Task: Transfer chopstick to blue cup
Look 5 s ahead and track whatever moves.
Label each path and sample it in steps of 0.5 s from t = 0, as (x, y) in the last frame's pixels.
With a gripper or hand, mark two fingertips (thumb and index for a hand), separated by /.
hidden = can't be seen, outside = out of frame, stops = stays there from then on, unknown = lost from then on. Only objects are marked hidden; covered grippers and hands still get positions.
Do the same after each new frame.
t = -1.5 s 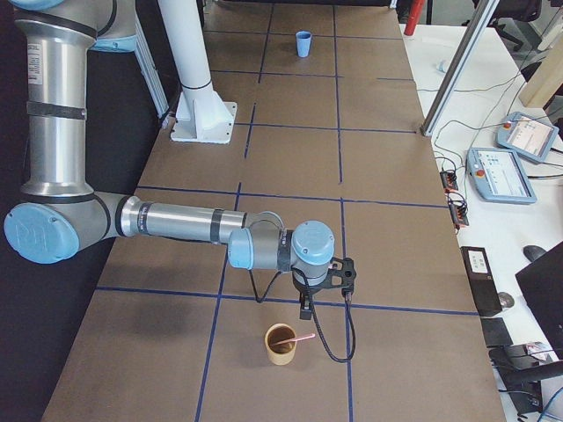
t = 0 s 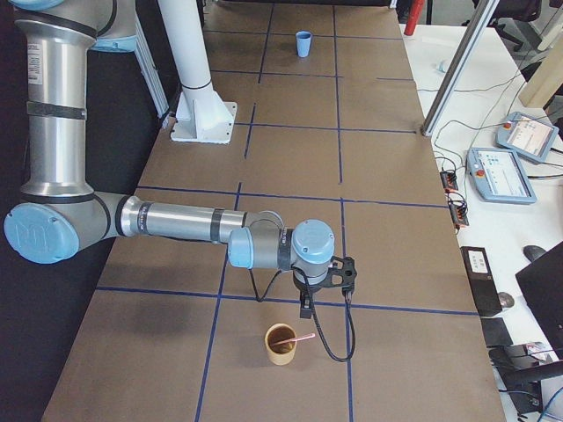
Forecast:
blue cup: (303, 44) (303, 44) (303, 44) (303, 44) (303, 44) (303, 47) (305, 57) (306, 67) (306, 79) (305, 94) (304, 109)
human hand: outside outside outside (543, 241)/(550, 247) (542, 240)/(549, 247) (542, 240)/(549, 247) (542, 239)/(548, 246) (542, 238)/(548, 245) (545, 227)/(550, 234) (550, 209)/(554, 215) (554, 191)/(558, 196)
robot's left gripper: outside (312, 6)/(313, 12) (305, 22)/(307, 28) (304, 29)/(305, 37) (303, 35)/(304, 42) (303, 40)/(304, 41) (304, 36)/(304, 36) (309, 46)/(309, 47) (302, 88)/(302, 88) (304, 107)/(305, 107) (302, 110)/(303, 111)
robot's right gripper: (308, 278)/(306, 310) (309, 276)/(306, 308) (309, 276)/(306, 308) (307, 278)/(304, 309) (307, 278)/(304, 309) (307, 277)/(305, 309) (310, 275)/(309, 307) (314, 272)/(312, 304) (315, 268)/(314, 299) stops

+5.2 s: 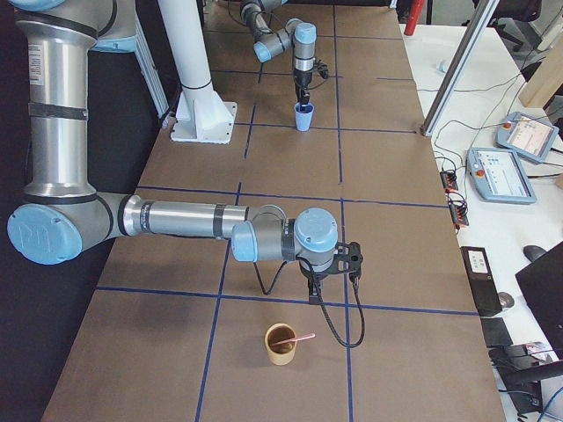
pink chopstick: (293, 340) (293, 340) (293, 340) (293, 340) (293, 340) (293, 340) (294, 339) (298, 336) (301, 333) (304, 325) (306, 312)
robot's left gripper: (301, 107)/(304, 112) (302, 89)/(308, 98) (304, 68)/(309, 76) stops
robot's right gripper: (316, 265)/(315, 296) (317, 264)/(316, 295) (310, 279)/(306, 313) (290, 303)/(284, 339) (291, 327)/(284, 363) (294, 328)/(288, 364) (299, 326)/(295, 359) (305, 331)/(303, 351) (309, 336)/(309, 339) (317, 324)/(316, 327) (315, 309)/(315, 312)

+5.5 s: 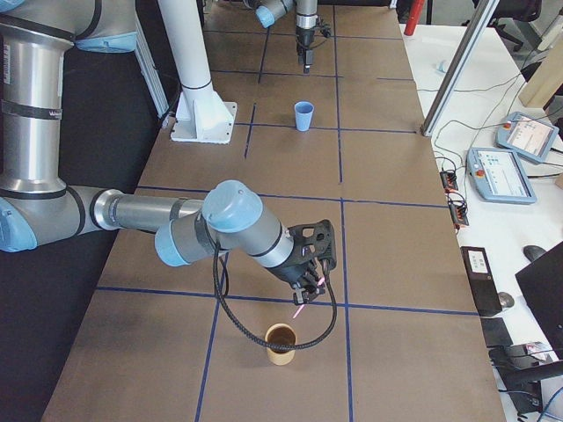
pink chopstick: (309, 298) (322, 226) (334, 154) (340, 95) (324, 80) (316, 86) (310, 97) (312, 102) stops
robot's left gripper: (302, 66)/(307, 74) (303, 64)/(307, 73) (311, 53)/(314, 62) (321, 35)/(322, 44) (322, 24)/(322, 34) (322, 24)/(322, 34) (322, 24)/(322, 34) (322, 24)/(322, 34) (322, 20)/(323, 29) (322, 7)/(321, 16) outside/(321, 4)
robot's right gripper: (323, 287)/(323, 290) (366, 186)/(366, 189) (375, 119)/(376, 121) (351, 83)/(351, 84) (333, 68)/(333, 69) (319, 72)/(320, 73) (314, 78)/(314, 79) (314, 73)/(315, 82) (320, 76)/(322, 90) (336, 109)/(342, 126) (341, 175)/(352, 197)

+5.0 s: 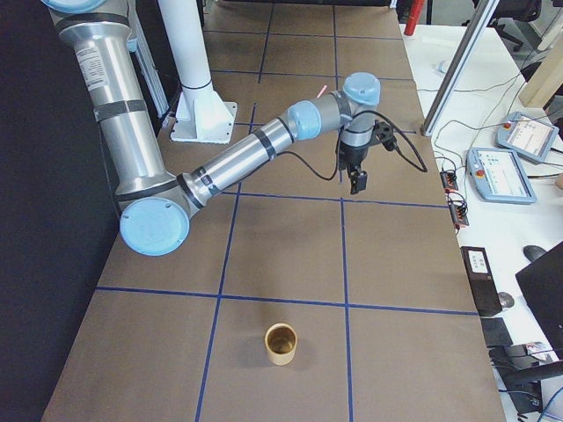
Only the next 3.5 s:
robot's left gripper: outside/(321, 4) outside/(318, 3) outside/(315, 1) outside outside outside stops
robot's right gripper: (342, 169)/(353, 191) (322, 232)/(331, 261) (316, 269)/(321, 301) (317, 276)/(318, 309) stops

